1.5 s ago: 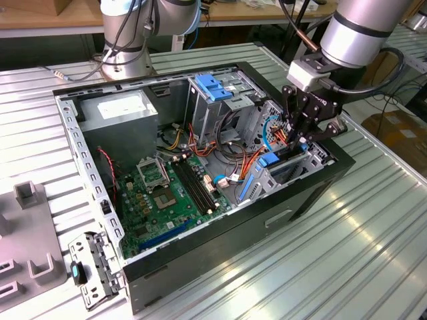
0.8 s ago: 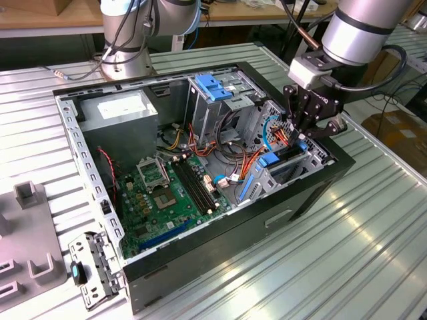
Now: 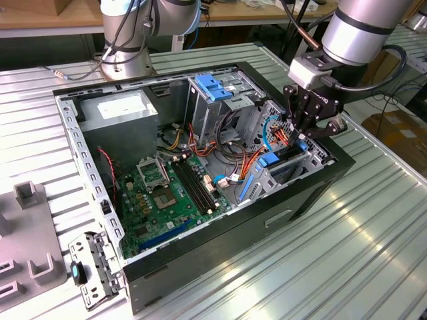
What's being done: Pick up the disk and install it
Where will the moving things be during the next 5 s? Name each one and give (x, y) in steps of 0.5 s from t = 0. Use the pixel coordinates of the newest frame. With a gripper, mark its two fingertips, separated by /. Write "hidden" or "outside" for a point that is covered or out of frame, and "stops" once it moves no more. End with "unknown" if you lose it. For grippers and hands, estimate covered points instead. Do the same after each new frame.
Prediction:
gripper: (296, 141)/(296, 142) (296, 141)/(296, 142) (295, 142)/(295, 142) (293, 142)/(293, 142) (296, 137)/(296, 137) (297, 132)/(298, 132) (297, 132)/(297, 132) (297, 126)/(297, 126) (297, 123)/(298, 123) (296, 121)/(296, 121) (293, 117)/(293, 117)

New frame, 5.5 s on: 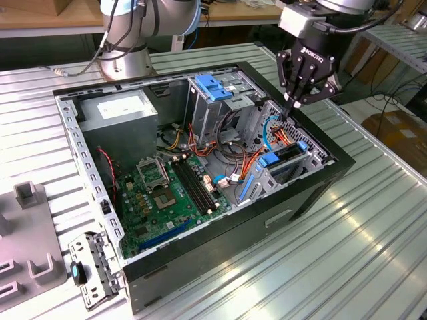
gripper: (289, 113)/(290, 113) (287, 110)/(287, 111) (287, 110)/(287, 111) (286, 110)/(289, 112) (285, 109)/(290, 113) (285, 111)/(291, 116) (285, 113)/(291, 117) (284, 114)/(290, 119) (283, 116)/(289, 121) (285, 119)/(285, 120) (284, 120)/(285, 121)

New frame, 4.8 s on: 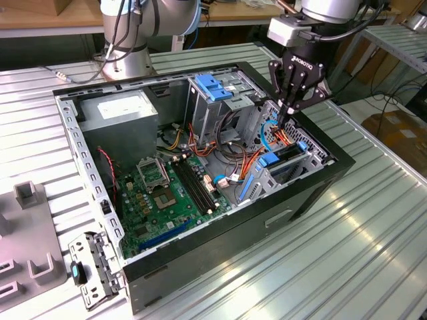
blue SATA cable connector: (281, 125) (280, 125) (279, 125) (279, 125) (280, 127) (282, 131) (281, 133) (279, 134) (278, 136) (279, 138) (281, 140)
gripper: (285, 120)/(285, 120) (283, 120)/(286, 122) (281, 121)/(286, 125) (282, 123)/(284, 124) (283, 124)/(285, 126) (286, 128)/(288, 130) (284, 130)/(287, 132) (281, 131)/(284, 133) (282, 133)/(284, 135) (284, 135)/(286, 137) (285, 137)/(287, 139)

